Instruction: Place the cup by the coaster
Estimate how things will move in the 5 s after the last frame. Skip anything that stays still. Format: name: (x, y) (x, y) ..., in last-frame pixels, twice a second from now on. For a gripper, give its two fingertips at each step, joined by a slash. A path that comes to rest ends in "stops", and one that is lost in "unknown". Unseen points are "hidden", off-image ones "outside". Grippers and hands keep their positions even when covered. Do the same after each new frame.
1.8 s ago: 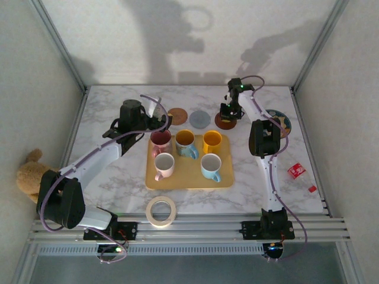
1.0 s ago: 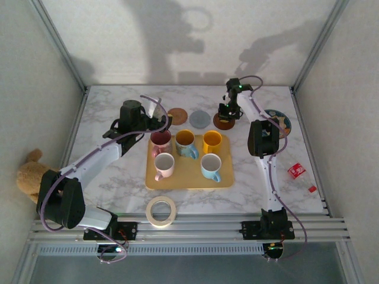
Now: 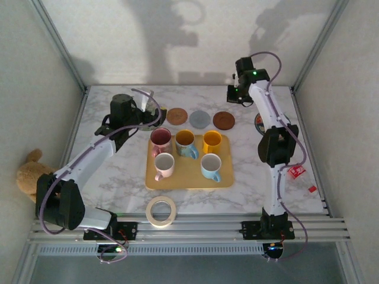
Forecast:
large blue cartoon coaster: (273, 124) (273, 124) (273, 124) (273, 124) (273, 124) (273, 124) (275, 125) (273, 125) (266, 124) (262, 123) (259, 122)
robot's left gripper: (144, 101)/(164, 109) (145, 106)/(163, 115) (146, 112)/(164, 120) (146, 114)/(163, 122) stops
robot's right gripper: (233, 102)/(233, 102) (245, 117)/(254, 118) (252, 120)/(264, 122) (255, 122)/(266, 125) (254, 123)/(266, 126) (256, 123)/(262, 125) (260, 124)/(262, 125) (259, 124)/(259, 124) (249, 121)/(250, 121) (245, 119)/(246, 120) (243, 120)/(245, 120)

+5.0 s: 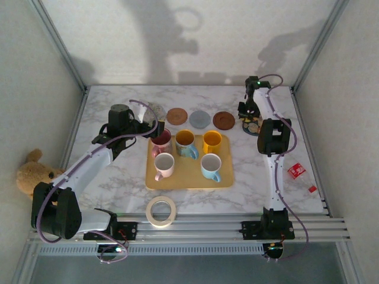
robot's left gripper: (144, 115)/(162, 122) (143, 115)/(162, 122) (143, 115)/(162, 122) (143, 115)/(162, 122) (141, 112)/(160, 119) (128, 106)/(150, 107) (123, 129)/(144, 125) (145, 161)/(164, 160) (150, 175)/(169, 176) (152, 177)/(168, 178) (154, 178)/(167, 179)
robot's right gripper: (243, 120)/(245, 120) (239, 120)/(245, 122) (238, 120)/(246, 122) (236, 119)/(247, 122) (234, 106)/(252, 111) (233, 101)/(251, 107) (226, 119)/(244, 121) (224, 135)/(241, 137) (224, 136)/(241, 139) stops

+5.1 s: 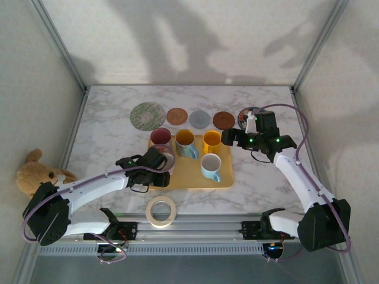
pale pink mug with white interior: (165, 166) (164, 165) (164, 164) (163, 164) (163, 164) (164, 163) (167, 156) (157, 137) (138, 112) (132, 108) (139, 109)
robot's left gripper: (154, 178)/(166, 179) (155, 178)/(164, 179) (157, 177)/(163, 178) (158, 175)/(162, 176) (159, 176)/(162, 176) (162, 178)/(165, 179) (166, 166)/(169, 167) (152, 137)/(155, 137) (137, 125)/(140, 125) (133, 122)/(136, 123) (139, 121)/(141, 122)
robot's right gripper: (223, 138)/(240, 141) (220, 137)/(237, 140) (215, 140)/(231, 142) (214, 141)/(230, 142) (214, 141)/(230, 142) (214, 142)/(230, 142) (213, 142)/(229, 142) (207, 131)/(223, 129) (201, 128)/(218, 125) (197, 124)/(214, 121) (194, 120)/(210, 118)

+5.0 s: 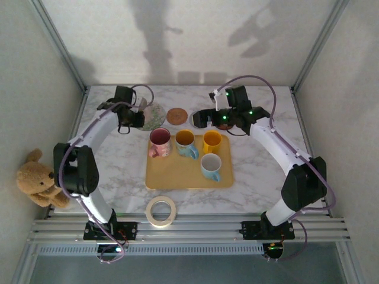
robot's left gripper: (138, 121)/(141, 122) (142, 120)/(145, 121) (142, 122)/(144, 122) (141, 121)/(144, 121) (141, 118)/(145, 119) (136, 117)/(148, 119) (125, 101)/(145, 103) (124, 97)/(146, 100) (132, 123)/(154, 127) (140, 148)/(160, 152) (145, 154)/(162, 156)
robot's right gripper: (194, 120)/(210, 118) (192, 119)/(208, 117) (192, 119)/(208, 117) (192, 119)/(208, 117) (192, 119)/(208, 117) (192, 119)/(208, 117) (194, 116)/(211, 114) (198, 116)/(215, 111) (203, 128)/(220, 124) (205, 137)/(222, 134) (205, 137)/(222, 134)

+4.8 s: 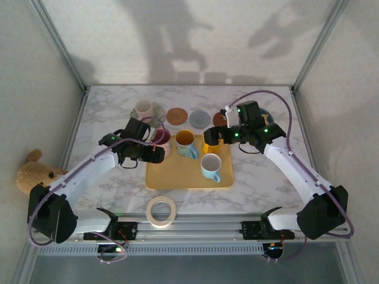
patterned pink mug with maroon interior: (160, 143) (160, 143) (160, 143) (160, 143) (159, 143) (159, 142) (157, 141) (156, 139) (157, 123) (163, 112) (169, 103)
robot's left gripper: (143, 153)/(161, 155) (148, 157)/(162, 158) (151, 157)/(162, 158) (154, 156)/(161, 157) (154, 157)/(160, 157) (154, 157)/(159, 157) (155, 156)/(158, 156) (153, 156)/(156, 156) (153, 138)/(156, 139) (160, 119)/(163, 120) (164, 116)/(167, 117)
robot's right gripper: (205, 137)/(222, 135) (204, 137)/(221, 135) (205, 136)/(222, 134) (205, 135)/(222, 133) (205, 136)/(223, 134) (205, 136)/(223, 134) (205, 135)/(222, 133) (205, 135)/(222, 133) (204, 131)/(222, 129) (206, 118)/(225, 117) (207, 121)/(227, 121)

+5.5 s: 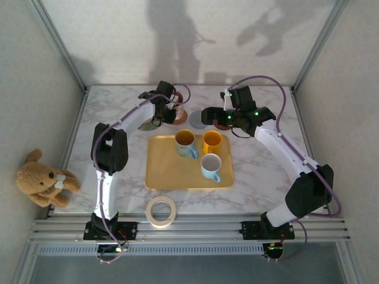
robot's left gripper: (168, 118)/(171, 119) (171, 118)/(174, 119) (172, 119)/(175, 120) (171, 119)/(174, 120) (170, 119)/(173, 120) (169, 115)/(176, 117) (162, 103)/(176, 107) (153, 80)/(176, 86) (144, 100)/(166, 108) (145, 132)/(164, 143) (146, 148)/(163, 159)
robot's right gripper: (204, 118)/(223, 119) (204, 117)/(223, 118) (204, 117)/(224, 119) (206, 117)/(225, 119) (207, 120)/(226, 122) (208, 122)/(227, 124) (209, 125)/(228, 126) (210, 119)/(230, 112) (200, 128)/(217, 119) (192, 149)/(207, 141) (188, 160)/(202, 152)

